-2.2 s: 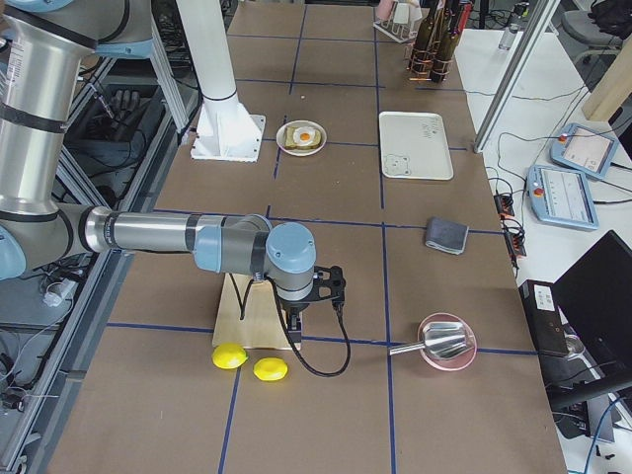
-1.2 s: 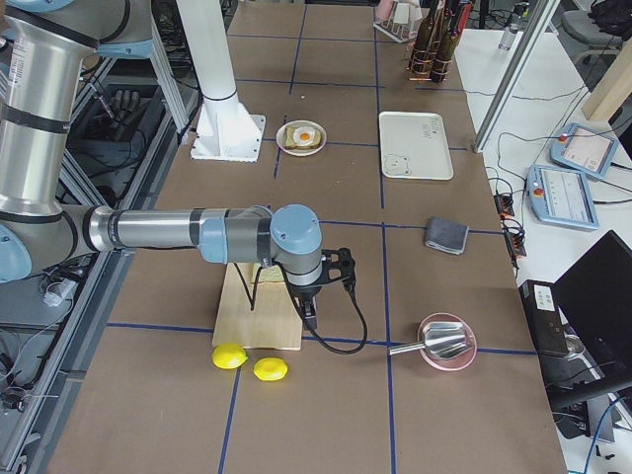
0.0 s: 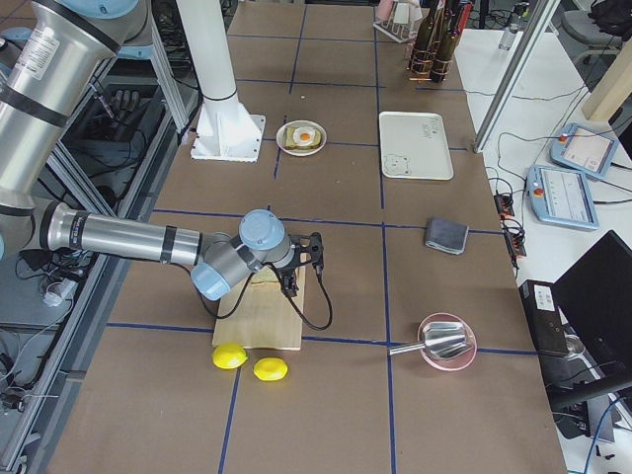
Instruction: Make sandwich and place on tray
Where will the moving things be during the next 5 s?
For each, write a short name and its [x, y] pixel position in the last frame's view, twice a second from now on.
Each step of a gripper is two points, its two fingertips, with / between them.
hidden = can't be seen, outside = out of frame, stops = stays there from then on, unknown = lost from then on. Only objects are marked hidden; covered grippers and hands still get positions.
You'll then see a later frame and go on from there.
top bread slice: [274, 270] [274, 270] [274, 270] [274, 270] [274, 270] [273, 265] [273, 260] [275, 250] [292, 211] [309, 171] [308, 143]
robot's right gripper: [293, 258]/[295, 288] [292, 263]/[292, 287] [290, 262]/[290, 282] [288, 266]/[288, 284] [287, 269]/[287, 286] [287, 275]/[287, 280] [285, 271]/[285, 273] [283, 260]/[283, 261] [294, 227]/[294, 228] [321, 180]/[322, 181] [325, 144]/[325, 145]

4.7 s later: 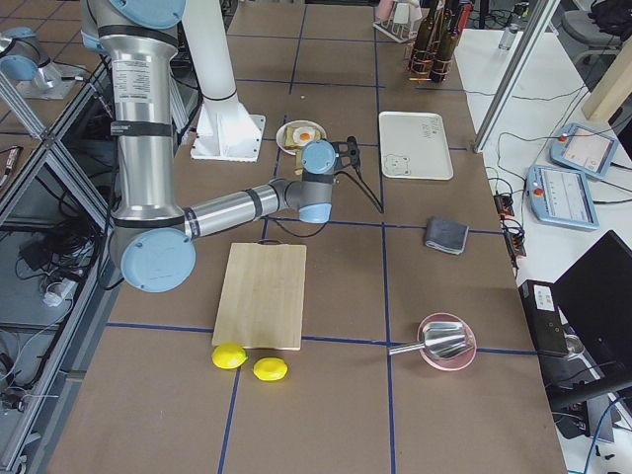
top bread slice: [315, 158] [305, 135] [306, 131] stops
robot's left gripper: outside/[340, 3] outside/[340, 3] outside/[340, 3] outside/[341, 3] outside/[341, 3] outside/[343, 2] outside/[349, 2] outside [373, 2]/[361, 9] [352, 41]/[340, 42] [336, 70]/[329, 72]
robot's right gripper: [326, 165]/[326, 166] [322, 136]/[322, 137] [315, 129]/[315, 130] [317, 134]/[317, 135] [320, 133]/[322, 145] [339, 130]/[339, 152] [360, 154]/[360, 174] [364, 206]/[371, 228] [340, 267]/[349, 297] [304, 301]/[305, 336] [297, 305]/[297, 340]

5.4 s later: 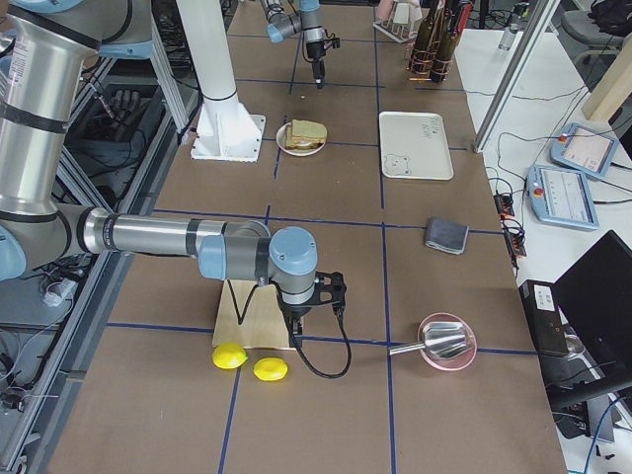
top bread slice: [308, 130] [308, 130] [308, 130] [308, 130] [309, 129] [323, 126] [361, 119] [393, 118] [416, 126] [427, 132] [427, 135]
round white plate: [301, 138] [301, 138] [301, 138] [301, 138] [301, 137] [314, 134] [351, 127] [382, 126] [405, 134] [417, 139] [417, 142]
bread slice with fried egg: [302, 138] [302, 138] [302, 138] [302, 138] [302, 137] [315, 134] [352, 127] [383, 126] [406, 134] [417, 139] [417, 142]
robot's left gripper: [322, 90]/[319, 92] [312, 114]/[311, 116] [308, 123]/[307, 124] [305, 128]/[304, 129] [304, 129]/[304, 129] [308, 127]/[308, 127] [342, 116]/[342, 116] [391, 110]/[391, 110] [412, 119]/[412, 119] [415, 126]/[415, 126] [415, 124]/[415, 128]

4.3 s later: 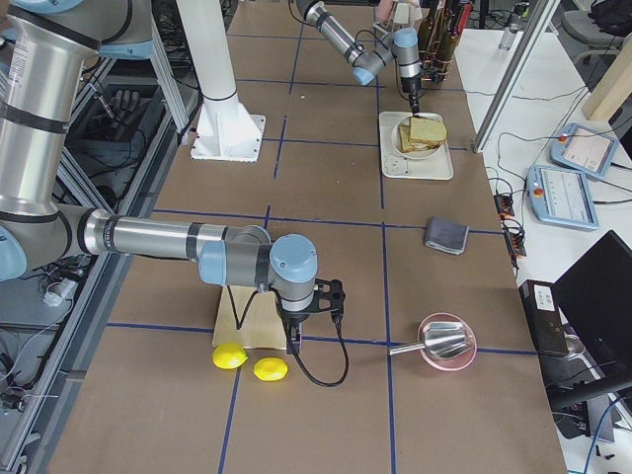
robot's left gripper: [415, 123]/[415, 123] [414, 127]/[414, 127] [418, 112]/[418, 120] [406, 79]/[404, 88] [387, 39]/[379, 49] [373, 4]/[365, 12] outside/[347, 6] outside/[334, 5] outside/[331, 5] stops

